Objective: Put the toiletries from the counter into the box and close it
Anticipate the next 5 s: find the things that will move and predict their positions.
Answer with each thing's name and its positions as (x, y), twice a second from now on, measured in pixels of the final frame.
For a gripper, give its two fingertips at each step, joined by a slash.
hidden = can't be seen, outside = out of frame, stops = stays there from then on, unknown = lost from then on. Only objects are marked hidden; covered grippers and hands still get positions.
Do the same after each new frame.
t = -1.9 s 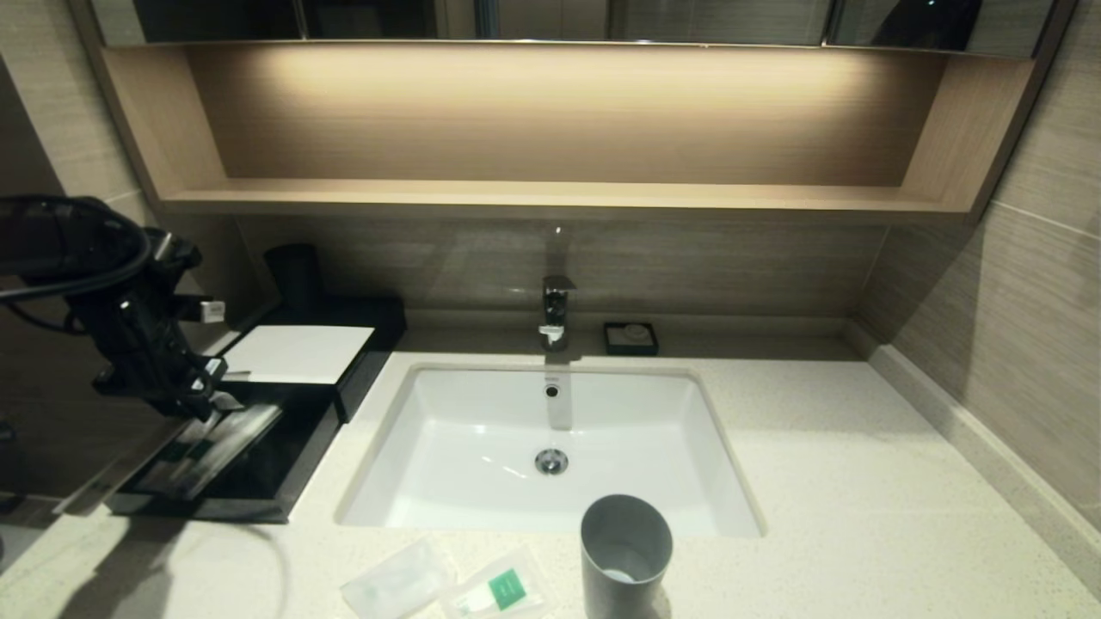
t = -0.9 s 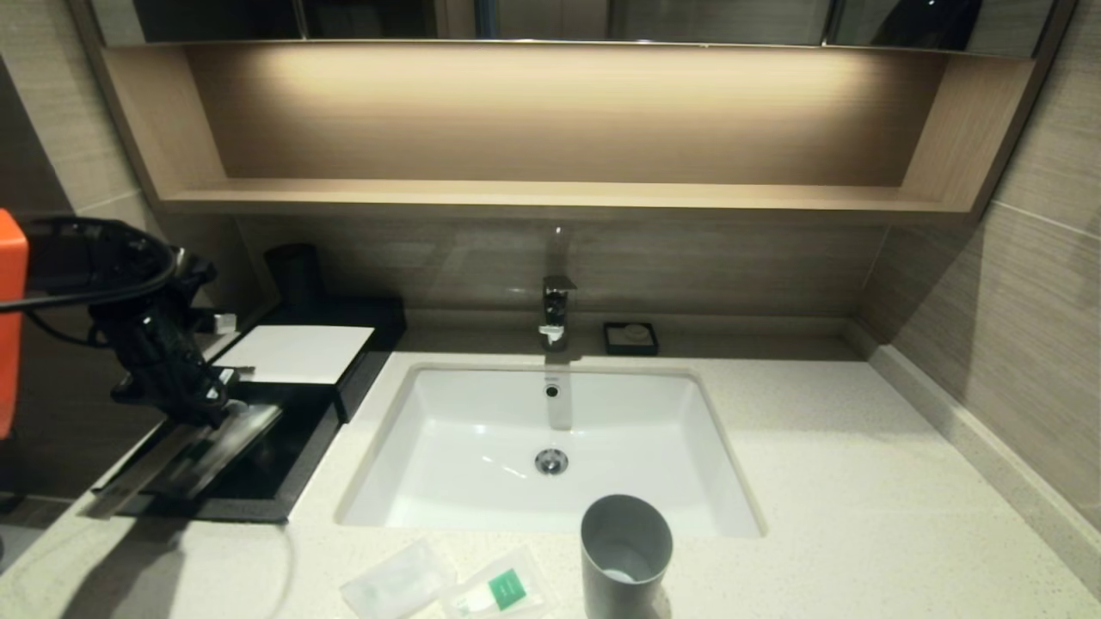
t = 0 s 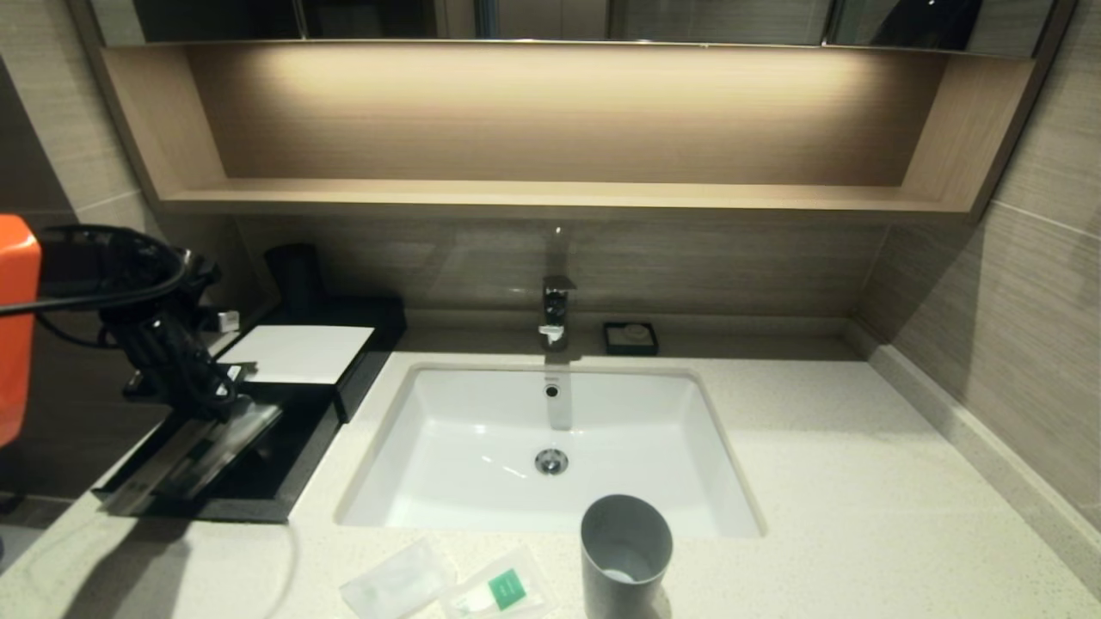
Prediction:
robot's left gripper: (203, 420)/(221, 421) (212, 412)/(230, 412) (215, 410)/(233, 411) (217, 410)/(234, 411) (217, 409)/(235, 409) (214, 411)/(238, 412) (193, 412)/(254, 413) (163, 409)/(243, 411) (151, 413)/(219, 415) (170, 433)/(172, 433) (148, 466)/(151, 466)

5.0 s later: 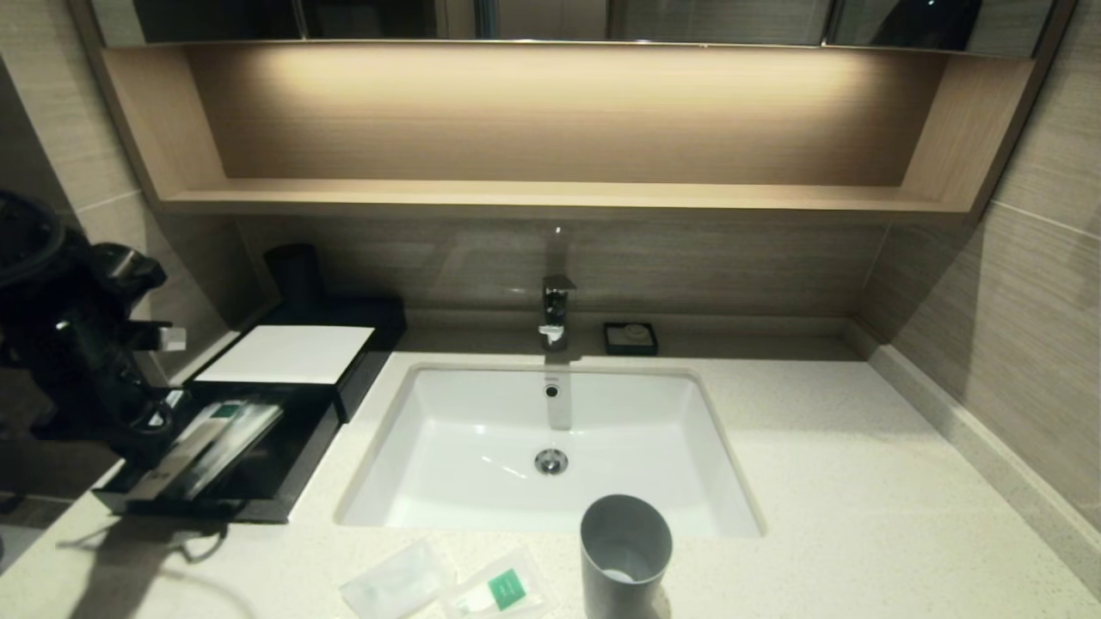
robot's left gripper: (148, 466)/(151, 466) (118, 497)/(121, 497) (117, 511)/(120, 510) (122, 521)/(125, 521) (129, 518)/(132, 518) (136, 508)/(139, 508) (137, 502)/(140, 502) (140, 490)/(142, 490) (144, 486)/(147, 485) (150, 483)/(152, 482) (180, 451)/(183, 451)

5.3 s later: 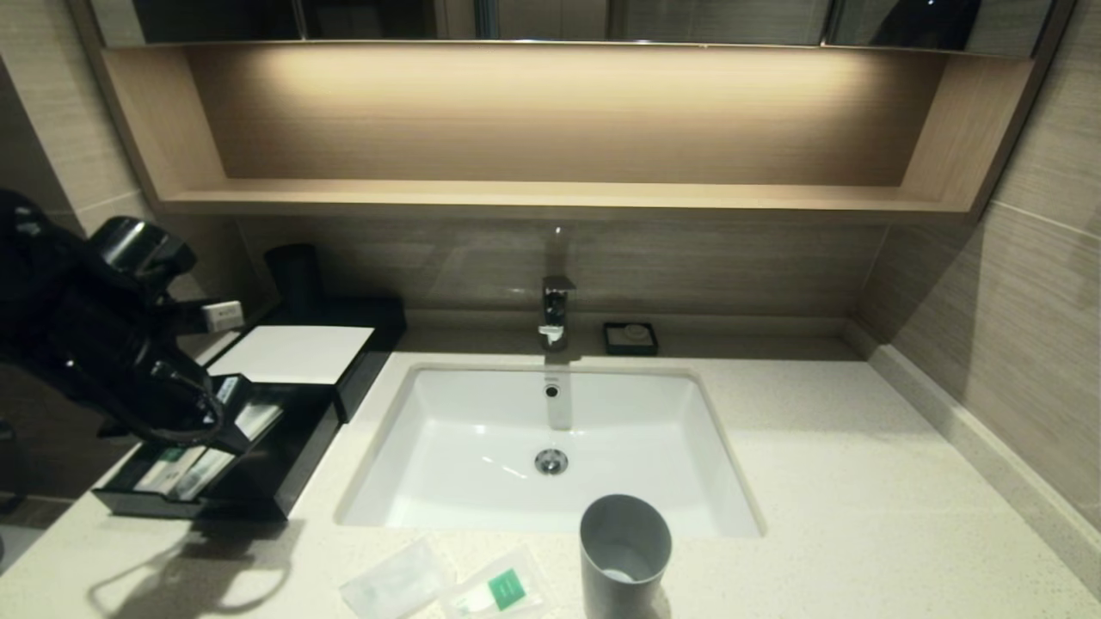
robot's left gripper: (238, 450)/(240, 450) (304, 513)/(306, 513) (322, 542)/(325, 542) (367, 567)/(370, 566) (380, 570)/(383, 569) (388, 567)/(391, 566) (394, 570)/(397, 569) (380, 579)/(407, 568) (336, 579)/(420, 567) (297, 565)/(380, 610) (296, 553)/(369, 613)

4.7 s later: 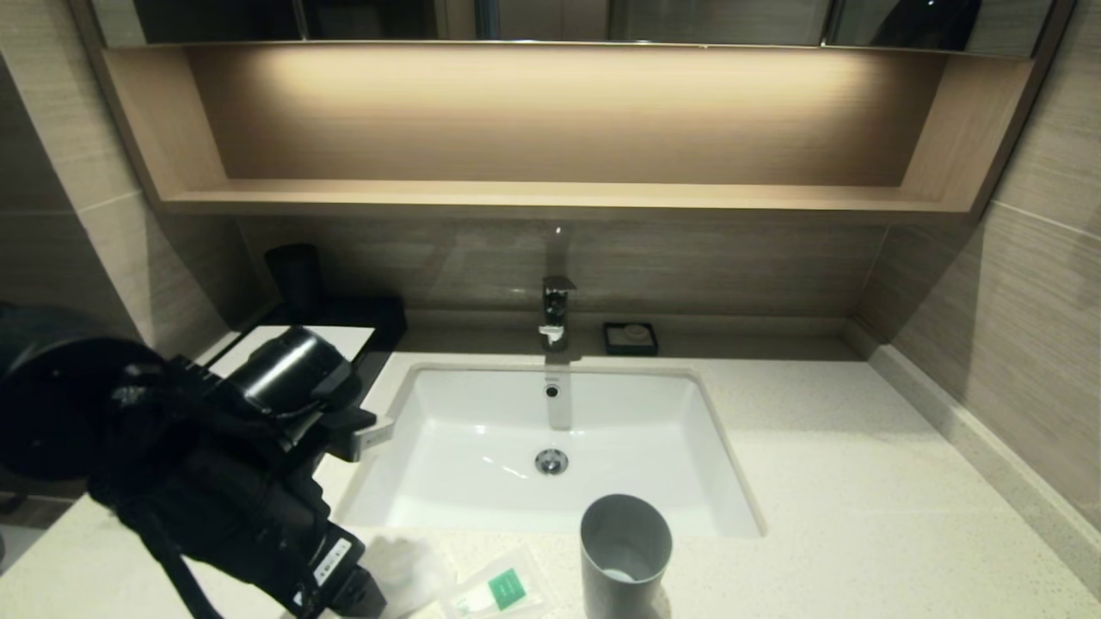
robot's left gripper: (300, 552)/(376, 607) (301, 558)/(372, 617) (305, 548)/outside (312, 542)/(356, 617) (323, 528)/(360, 609) (336, 515)/(367, 602) (346, 504)/(370, 595) (338, 520)/(362, 611) (347, 560)/outside (377, 553)/(483, 537) (390, 556)/(489, 500)

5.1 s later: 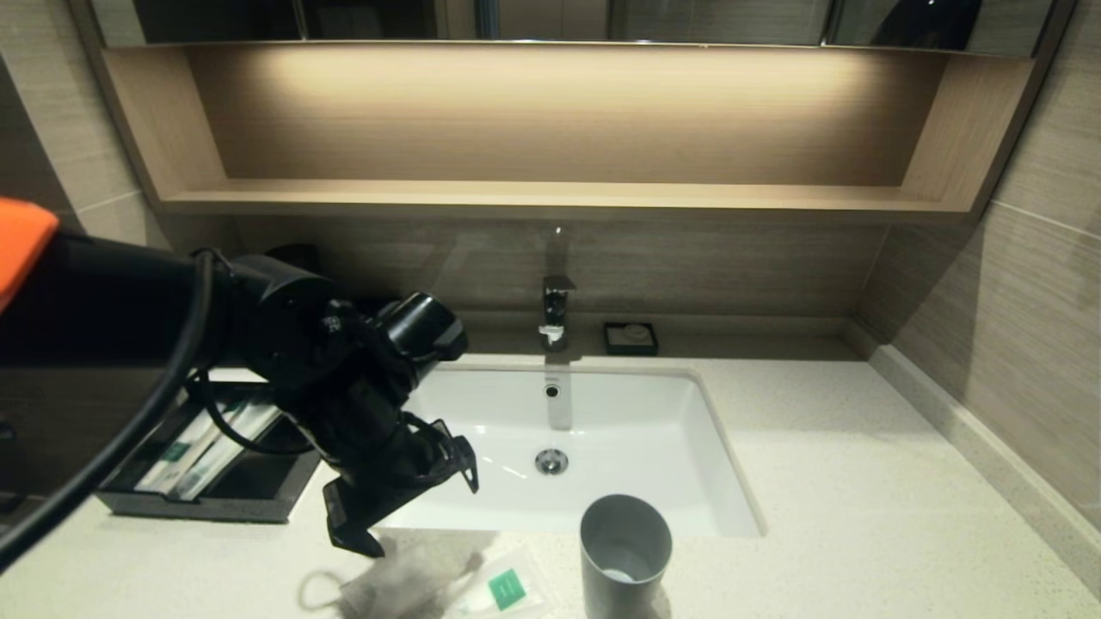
small translucent white packet: (397, 583) (397, 583) (397, 583) (397, 583) (397, 583) (397, 583) (395, 585) (392, 588) (359, 555) (323, 520) (288, 483)
robot's left gripper: (377, 547)/(473, 489) (350, 562)/(446, 496) (357, 573)/(452, 502) (321, 589)/(426, 535) (314, 597)/(421, 561) (317, 595)/(422, 566) (312, 603)/(418, 579) (308, 600)/(413, 578) (344, 597)/(372, 592) (341, 573)/(344, 572) (278, 480)/(280, 479)

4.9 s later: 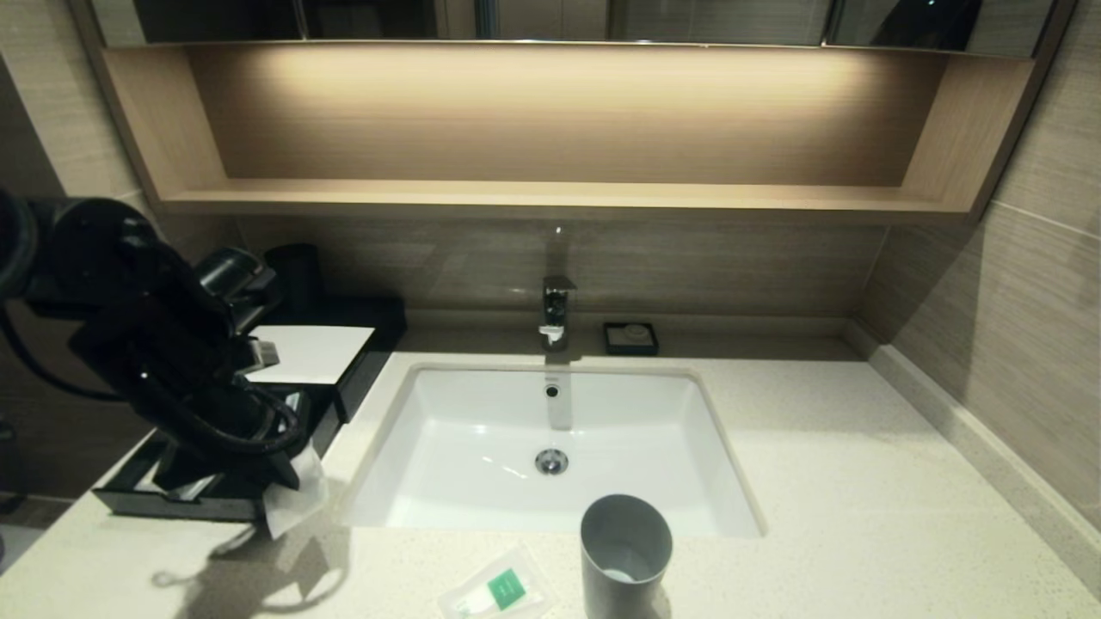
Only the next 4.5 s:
small translucent white packet: (292, 490) (259, 439) (256, 436) (256, 436) (258, 440) (250, 453) (238, 463) stops
robot's left gripper: (287, 492)/(290, 491) (252, 441)/(254, 440) (252, 442)/(254, 441) (248, 434)/(250, 433) (253, 446)/(255, 445) (237, 457)/(270, 440) (208, 453)/(277, 417) (199, 417)/(285, 374) (310, 406)/(357, 390) (416, 469)/(418, 468)

